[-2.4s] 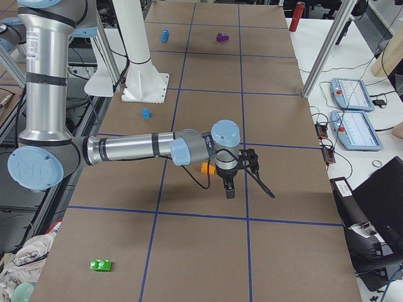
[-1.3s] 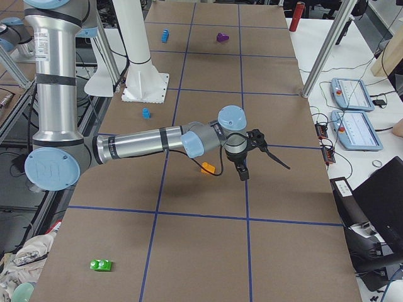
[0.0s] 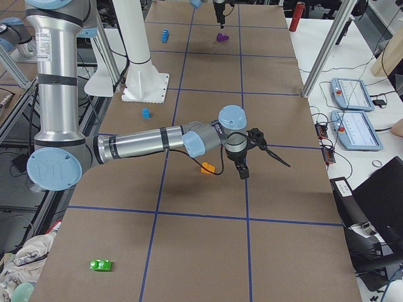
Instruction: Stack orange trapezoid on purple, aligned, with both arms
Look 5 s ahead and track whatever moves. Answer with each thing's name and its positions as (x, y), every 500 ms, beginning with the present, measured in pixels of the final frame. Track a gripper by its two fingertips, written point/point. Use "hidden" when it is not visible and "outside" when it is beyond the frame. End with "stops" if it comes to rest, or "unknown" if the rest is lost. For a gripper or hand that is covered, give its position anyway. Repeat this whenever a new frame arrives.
purple trapezoid block: (222, 38) (222, 38) (223, 38) (223, 39) (228, 43) (230, 50) (228, 67) (225, 84) (223, 86) stops
robot's left gripper: (219, 26)/(222, 31) (219, 33)/(222, 39) (219, 38)/(221, 42) (219, 40)/(220, 42) (224, 40)/(225, 42) (226, 52)/(226, 54) (222, 72)/(221, 75) (219, 84)/(219, 87) (217, 88)/(217, 91) stops

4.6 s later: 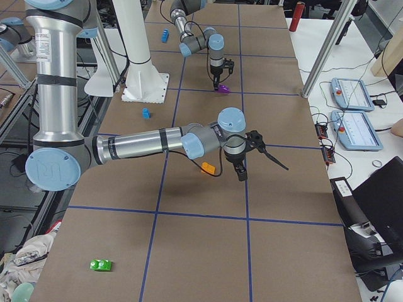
orange trapezoid block: (208, 169) (208, 169) (208, 169) (208, 169) (208, 169) (208, 169) (208, 169) (214, 160) (218, 147) (221, 116) (223, 96)
robot's left gripper: (217, 88)/(216, 91) (219, 81)/(217, 88) (224, 48)/(220, 55) (233, 22)/(227, 27) (234, 19)/(228, 24) (234, 19)/(228, 24) (234, 19)/(228, 24) (234, 19)/(228, 24) (231, 18)/(225, 24) (230, 12)/(225, 18) (230, 9)/(226, 15)
robot's right gripper: (233, 161)/(241, 179) (232, 161)/(240, 178) (228, 153)/(231, 170) (222, 147)/(224, 164) (215, 154)/(214, 170) (208, 160)/(207, 176) (207, 166)/(207, 178) (208, 166)/(208, 172) (218, 148)/(219, 153) (226, 115)/(226, 120) (217, 88)/(216, 92)

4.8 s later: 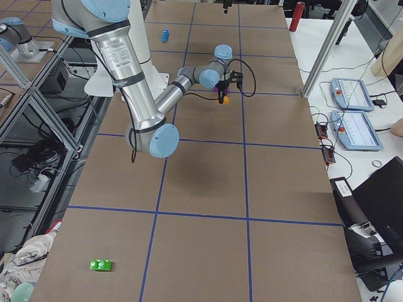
orange trapezoid block: (223, 99) (222, 91) (222, 83) stops
robot's right gripper: (221, 99)/(221, 104) (216, 81)/(215, 85) (219, 78)/(218, 82) (221, 80)/(220, 83) stops

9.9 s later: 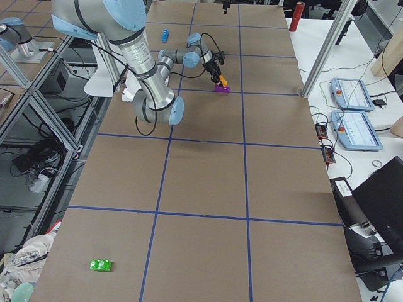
robot's left gripper: (229, 10)/(225, 16) (229, 10)/(225, 16) (229, 10)/(225, 16) (229, 11)/(225, 17) (229, 11)/(225, 17) (229, 11)/(225, 17) (229, 11)/(225, 17) (229, 10)/(225, 16) (229, 10)/(225, 16) (228, 9)/(224, 16) outside/(227, 4)
robot's right gripper: (222, 83)/(222, 86) (223, 82)/(222, 85) (224, 82)/(224, 85) (222, 82)/(221, 85) (221, 84)/(220, 87) (220, 85)/(220, 88) (220, 84)/(219, 89) (222, 80)/(221, 88) (232, 83)/(231, 92) (241, 85)/(242, 96) (250, 117)/(254, 131)

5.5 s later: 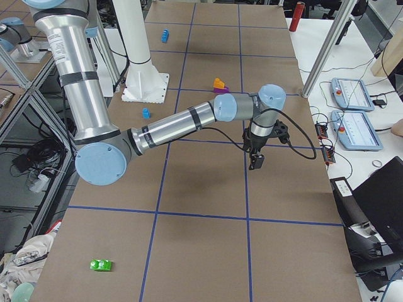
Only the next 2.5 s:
robot's right gripper: (245, 150)/(251, 168) (234, 173)/(239, 193) (230, 176)/(234, 197) stops

